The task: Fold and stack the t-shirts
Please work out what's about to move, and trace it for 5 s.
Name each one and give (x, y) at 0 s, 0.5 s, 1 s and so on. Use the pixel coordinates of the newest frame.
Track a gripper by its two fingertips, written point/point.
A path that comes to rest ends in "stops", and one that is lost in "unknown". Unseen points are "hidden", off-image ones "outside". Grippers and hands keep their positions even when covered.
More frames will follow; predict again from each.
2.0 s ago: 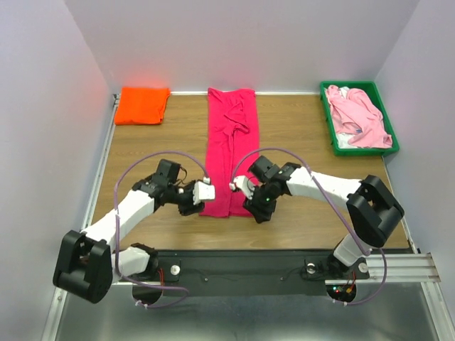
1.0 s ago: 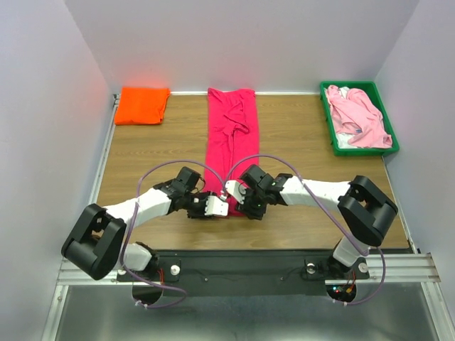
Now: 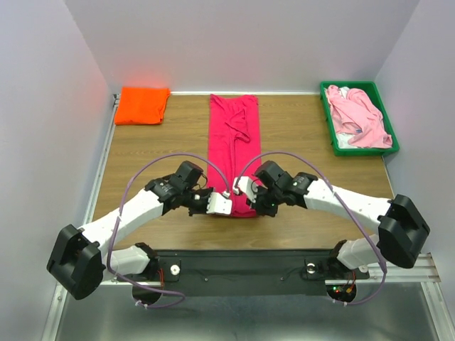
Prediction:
magenta t-shirt: (235, 156) (234, 146) (234, 139) (234, 137) (234, 136) (234, 136) (234, 136) (234, 136) (233, 135) (234, 149) (238, 183)
robot's left gripper: (213, 209)/(213, 209) (212, 176)/(212, 176) (214, 142)/(214, 142) (213, 139)/(213, 139) (216, 137)/(216, 137) (209, 128)/(210, 138) (211, 167)/(211, 177) (213, 170)/(213, 178) (214, 166)/(214, 166) (218, 178)/(218, 178) (218, 200)/(218, 200)
robot's right gripper: (257, 213)/(257, 213) (257, 171)/(257, 171) (254, 146)/(254, 146) (253, 143)/(253, 143) (254, 139)/(255, 139) (261, 142)/(265, 136) (253, 176)/(255, 170) (253, 177)/(254, 173) (257, 168)/(257, 168) (264, 171)/(264, 171) (275, 190)/(275, 190)

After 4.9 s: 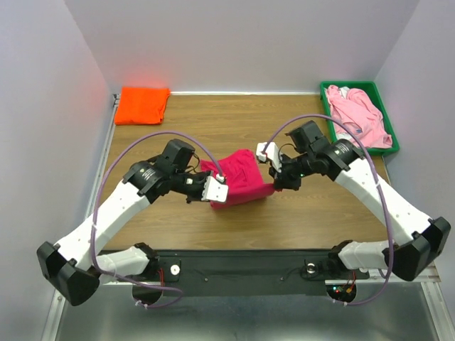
magenta t-shirt: (237, 179) (242, 198) (239, 195) (238, 190) (237, 185) (237, 185) (236, 175) (236, 166) stops
robot's left gripper: (219, 197)/(219, 197) (218, 206)/(218, 206) (212, 192)/(212, 192) (211, 172)/(211, 172) (210, 164)/(211, 166) (211, 148)/(214, 152) (222, 167)/(224, 168) (218, 146)/(219, 146) (220, 172)/(221, 172) (227, 171)/(228, 172) (217, 182)/(218, 182)
robot's right gripper: (274, 187)/(274, 187) (273, 193)/(273, 193) (264, 179)/(264, 179) (259, 165)/(259, 165) (257, 165)/(259, 160) (261, 147)/(265, 145) (245, 162)/(248, 163) (249, 139)/(253, 140) (241, 168)/(244, 170) (244, 157)/(246, 158) (244, 181)/(247, 182)

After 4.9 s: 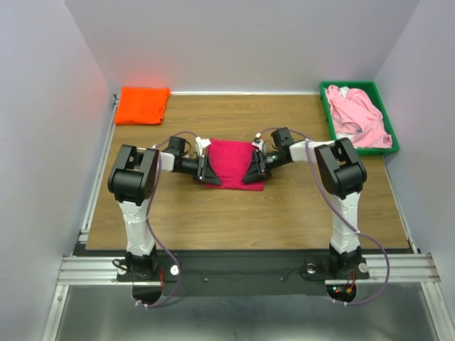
magenta t-shirt: (234, 164) (235, 160) (235, 157) (235, 157) (234, 156) (233, 155) (231, 155) (227, 148) (221, 137) (201, 124) (181, 110)
robot's left gripper: (220, 183)/(221, 183) (188, 159)/(194, 161) (139, 131)/(157, 132) (144, 142)/(161, 142) (177, 168)/(190, 161) (198, 163)/(208, 152) (209, 155)/(217, 144) (214, 147)/(215, 145) (208, 124)/(208, 124) (186, 97)/(186, 97) (171, 90)/(171, 90)
robot's right gripper: (244, 182)/(246, 184) (244, 164)/(249, 163) (218, 191)/(221, 183) (219, 188)/(222, 179) (219, 182)/(219, 182) (215, 171)/(215, 171) (210, 165)/(210, 165) (210, 168)/(210, 168) (215, 170)/(229, 154) (240, 156)/(257, 143) (242, 159)/(259, 147)

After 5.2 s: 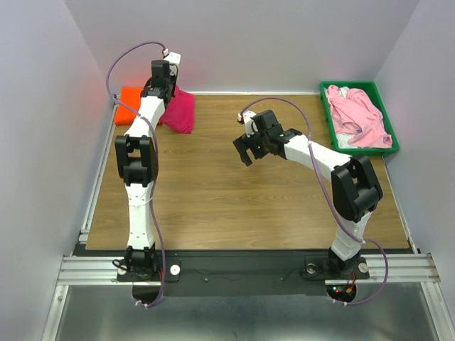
magenta t-shirt: (176, 109) (171, 104) (166, 97) (164, 91) (160, 96) (154, 99) (149, 104) (146, 105) (143, 105) stops
robot's left gripper: (166, 88)/(166, 88) (162, 78)/(162, 78) (160, 73)/(160, 73) (158, 66)/(158, 66) (155, 72)/(155, 72) (147, 75)/(147, 75) (143, 84)/(143, 84) (134, 83)/(134, 83) (111, 79)/(126, 84) (105, 75)/(111, 77) (116, 102)/(120, 103)
robot's right gripper: (242, 159)/(259, 147) (242, 159)/(259, 147) (242, 160)/(258, 147) (242, 162)/(258, 149) (242, 162)/(258, 150) (241, 163)/(258, 151) (240, 164)/(256, 152) (239, 163)/(255, 152) (240, 166)/(255, 154) (237, 167)/(253, 156) (237, 168)/(252, 158)

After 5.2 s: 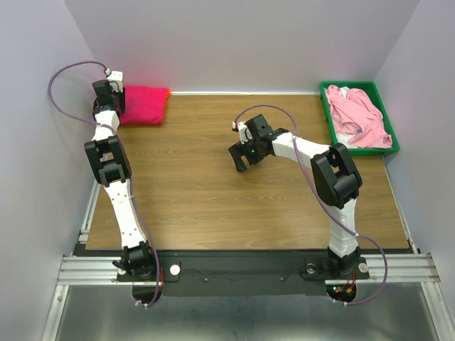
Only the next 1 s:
robot's left gripper: (112, 104)/(120, 105) (94, 76)/(118, 78) (153, 108)/(174, 114)
robot's right gripper: (238, 170)/(253, 159) (254, 147)/(272, 138) (286, 153)/(305, 149)

